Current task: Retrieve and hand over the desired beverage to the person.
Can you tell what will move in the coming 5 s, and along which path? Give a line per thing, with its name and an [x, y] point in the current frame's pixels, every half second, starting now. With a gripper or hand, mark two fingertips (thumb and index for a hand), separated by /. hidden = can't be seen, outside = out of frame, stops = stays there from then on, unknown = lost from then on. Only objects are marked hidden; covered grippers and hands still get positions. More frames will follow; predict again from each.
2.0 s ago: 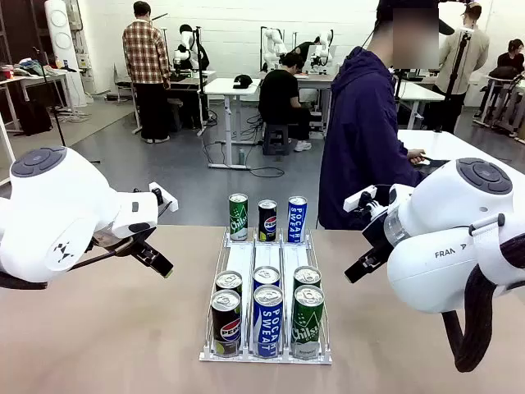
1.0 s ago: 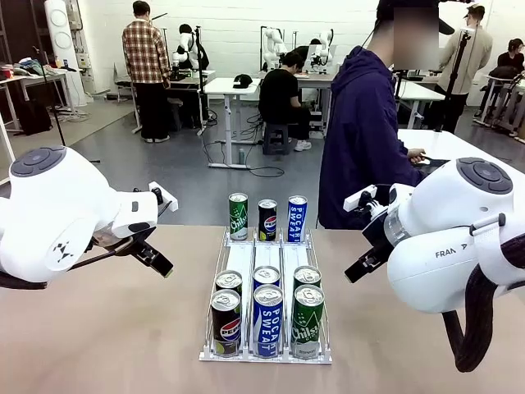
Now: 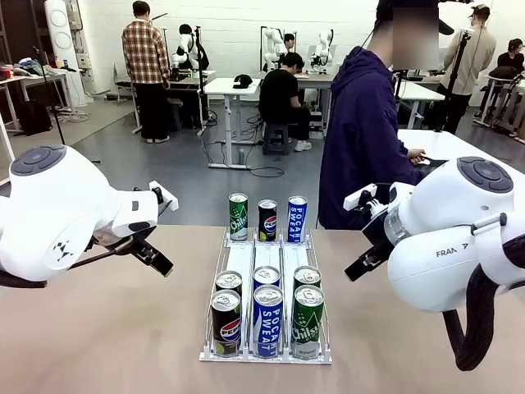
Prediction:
black serving tray: [450, 177] [450, 177] [450, 177] [445, 175] [435, 171] [413, 170] [382, 169] [330, 167] [290, 164] [282, 163] [274, 162]
hand on the left: outside [472, 191]/[467, 198] [471, 191]/[466, 198] [464, 189]/[459, 195] [448, 182]/[443, 189] [399, 176]/[397, 184] [344, 169]/[343, 176] [281, 161]/[280, 168] [238, 154]/[236, 163] [227, 148]/[224, 161] [217, 141]/[212, 158]
hand on the right: [424, 152]/[422, 159] [424, 152]/[422, 159] [424, 153]/[423, 160] [423, 152]/[420, 158] [421, 147]/[417, 154] [426, 149]/[421, 156] [418, 156]/[412, 162] [376, 158]/[374, 167] [340, 157]/[342, 169] [337, 158]/[339, 170] [335, 159]/[336, 170]
robot's left gripper: [169, 273]/[143, 254] [151, 213]/[124, 189] [143, 187]/[114, 161] [140, 181]/[117, 164] [47, 134]/[43, 140] [28, 131]/[22, 139] stops
robot's right gripper: [379, 261]/[351, 279] [427, 200]/[394, 225] [457, 172]/[420, 200] [463, 175]/[429, 195] outside/[510, 155] outside stops

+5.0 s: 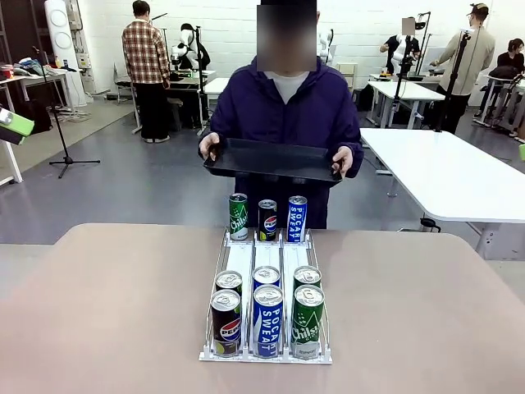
black serving tray: [274, 162] [262, 165] [262, 167] [266, 164] [270, 165] [271, 166] stops
black Pepsi can: [267, 220] [267, 220] [267, 220] [267, 220] [267, 220] [267, 215] [267, 207] [266, 199] [269, 153] [271, 146] [271, 185]
hand on the left: [217, 141]/[212, 158] [202, 154]/[199, 167] [200, 157]/[198, 171] [204, 150]/[204, 167] [213, 151]/[212, 165] [216, 153]/[215, 165] [215, 155]/[214, 167] stops
hand on the right: [335, 159]/[336, 170] [324, 156]/[325, 168] [322, 158]/[323, 170] [325, 155]/[326, 167] [330, 158]/[340, 171] [318, 163]/[330, 175] [295, 168]/[305, 181] [272, 174]/[279, 186] [271, 131]/[272, 141] [272, 124]/[274, 134] [269, 164]/[275, 176]

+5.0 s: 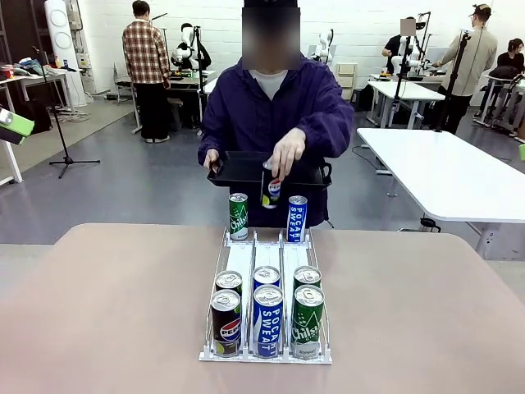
black Pepsi can: [271, 185] [268, 218] stops
hand on the right: [269, 164]/[275, 176] [267, 197]/[271, 211] [262, 191]/[272, 202] [332, 158]/[336, 178] [323, 163]/[321, 175] [323, 164]/[321, 176] [326, 163]/[323, 175] [331, 160]/[330, 172] stops
robot's left gripper: [32, 132]/[25, 140] [32, 132]/[25, 140] [32, 132]/[25, 140] [32, 132]/[25, 140] [126, 195]/[112, 188] [201, 284]/[161, 266] [223, 286]/[179, 273] [224, 291]/[180, 277] [229, 291]/[183, 280] [239, 304]/[191, 301] [245, 303]/[198, 302]

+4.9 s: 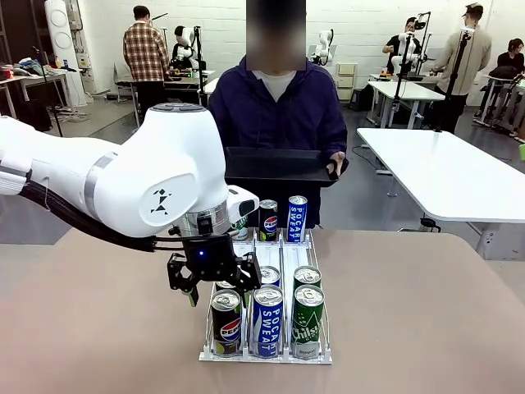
black serving tray: [276, 167] [276, 167] [276, 167] [278, 167] [279, 167] [279, 166] [280, 165] [276, 163] [268, 171] [261, 199] [260, 201]
black Pepsi can: [226, 323] [226, 323] [226, 323] [226, 322] [226, 322] [223, 284] [243, 207] [268, 191] stops
black Pepsi can: [230, 302] [230, 302] [230, 302] [230, 302] [230, 302] [228, 318] stops
hand on the left: outside outside outside outside outside outside outside [219, 146]/[217, 158] [202, 149]/[199, 164] [186, 177]/[185, 191] [184, 182]/[183, 196]
hand on the right: [331, 158]/[330, 169] [331, 158]/[330, 169] [332, 158]/[331, 169] [333, 158]/[332, 169] [334, 158]/[332, 169] [335, 156]/[333, 168] [337, 152]/[336, 167] [337, 148]/[336, 163] [329, 150]/[340, 177] [328, 173]/[340, 199] [327, 171]/[339, 201]
robot's left gripper: [245, 305]/[198, 303] [244, 303]/[197, 302] [238, 309]/[205, 309] [233, 310]/[219, 309] [240, 310]/[212, 309] [241, 272]/[210, 265] [258, 180]/[223, 176] [287, 174]/[254, 171] stops

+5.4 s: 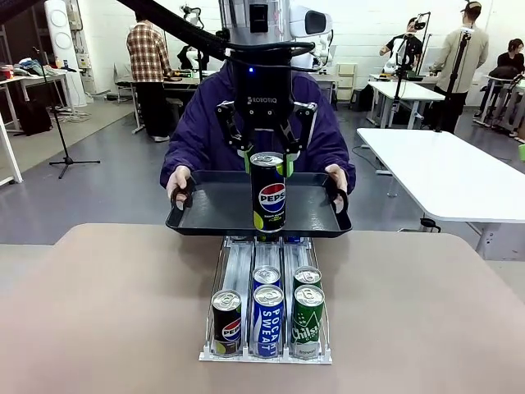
black serving tray: [259, 204] [262, 202] [264, 200] [265, 199] [265, 200] [266, 200] [266, 200] [266, 201] [266, 200] [267, 196] [269, 171]
black Pepsi can: [268, 192] [268, 192] [259, 186] [227, 168] [203, 155] [203, 161] [205, 176] [209, 189] [212, 190] [215, 185] [221, 157]
hand on the left: [183, 185]/[182, 199] [186, 183]/[185, 197] [189, 180]/[188, 194] [190, 179]/[189, 193] [190, 180]/[189, 194] [190, 180]/[190, 194] [190, 180]/[190, 194] [190, 181]/[190, 196] [193, 179]/[192, 194] [195, 175]/[194, 189] [202, 154]/[201, 167]
hand on the right: [326, 169]/[338, 202] [336, 170]/[341, 201] [336, 170]/[344, 199] [334, 170]/[345, 199] [334, 171]/[345, 199] [334, 172]/[345, 200] [334, 172]/[345, 200] [334, 173]/[344, 199] [334, 173]/[344, 198] [336, 172]/[345, 196] [332, 155]/[339, 172]
robot's left gripper: [287, 175]/[254, 172] [287, 175]/[254, 172] [285, 175]/[253, 172] [234, 144]/[206, 141] [218, 143]/[192, 141] [218, 144]/[192, 142] [217, 166]/[193, 164] [228, 172]/[197, 170] [231, 168]/[194, 166] [226, 157]/[188, 153] [185, 132]/[144, 122]

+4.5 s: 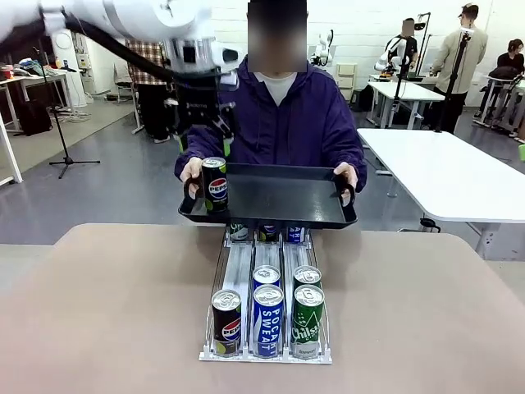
black serving tray: [267, 196] [269, 171] [270, 163] [269, 169] [272, 170] [276, 171] [268, 172] stops
black Pepsi can: [215, 185] [221, 157] [228, 150] [230, 158] [233, 160] [236, 159] [230, 159] [226, 160] stops
hand on the left: [195, 175]/[194, 189] [202, 154]/[201, 167] [211, 149]/[208, 160] [216, 158]/[213, 169] [217, 159]/[215, 170] [217, 158]/[217, 170] [212, 159]/[212, 171] [208, 161]/[208, 172] stops
hand on the right: [336, 172]/[345, 196] [332, 155]/[339, 172] [327, 155]/[331, 166] [325, 163]/[328, 172] [327, 164]/[329, 174] [330, 164]/[331, 174] [323, 166]/[325, 175] [319, 164]/[323, 174] [316, 166]/[322, 175] [312, 168]/[321, 176] [292, 195]/[306, 205]
robot's left gripper: [226, 157]/[188, 153] [185, 132]/[144, 122] [156, 141]/[114, 131] [160, 142]/[118, 131] [160, 142]/[118, 131] [132, 117]/[105, 112] [43, 97]/[52, 107] [43, 136]/[50, 138] [48, 140]/[50, 136] stops

